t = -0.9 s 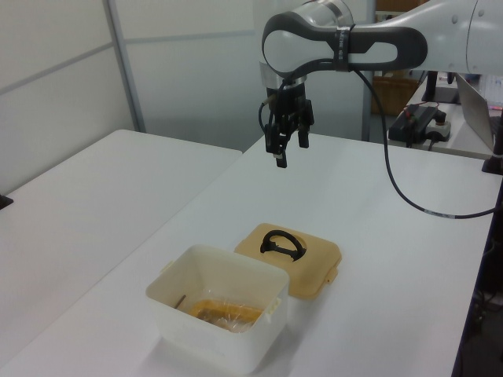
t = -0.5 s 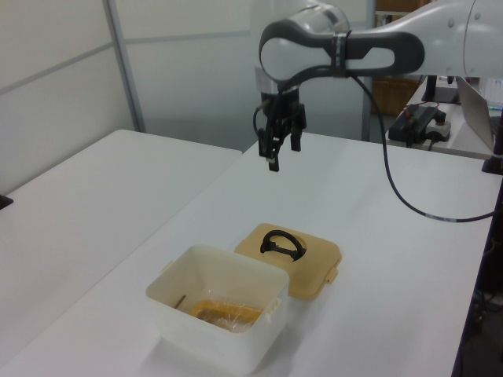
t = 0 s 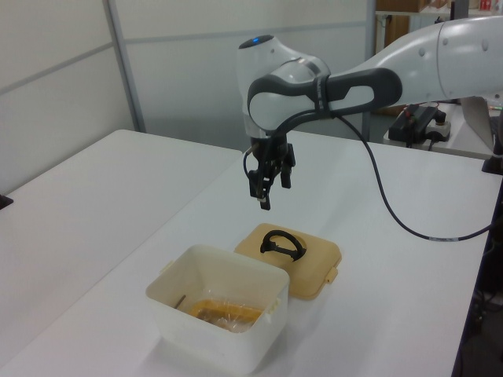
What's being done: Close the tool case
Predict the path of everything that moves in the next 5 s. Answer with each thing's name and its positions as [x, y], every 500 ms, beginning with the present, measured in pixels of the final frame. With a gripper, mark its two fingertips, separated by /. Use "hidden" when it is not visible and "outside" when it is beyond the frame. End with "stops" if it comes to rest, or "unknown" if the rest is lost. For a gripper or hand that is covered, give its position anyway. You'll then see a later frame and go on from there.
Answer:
tan case lid with black handle: [285, 258] [285, 258] [285, 258] [285, 259] [284, 257] [289, 236] [289, 219] [276, 215] [259, 231] [246, 259] [230, 279]
gripper: [286, 188]/[267, 208] [285, 214]/[266, 236] [284, 226]/[267, 247] [280, 237]/[273, 246] [275, 240]/[273, 243] [284, 214]/[282, 217] [285, 192]/[282, 194] [276, 183]/[273, 185] [253, 205]/[250, 207] [239, 228]/[236, 231] [226, 253]/[223, 256]

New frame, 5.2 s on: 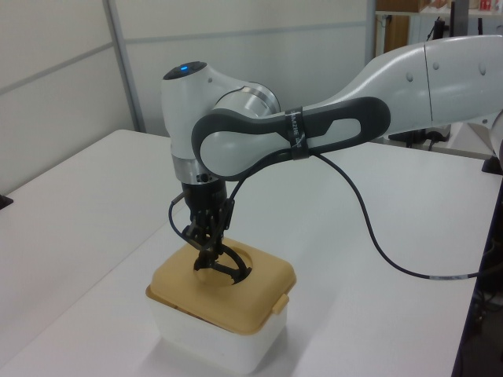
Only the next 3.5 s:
gripper: [217, 254]/[214, 257] [210, 256]/[207, 259] [208, 256]/[203, 260] [215, 243]/[194, 262] [226, 226]/[197, 251] [261, 187]/[233, 212] [291, 151]/[265, 173] [303, 142]/[277, 162]

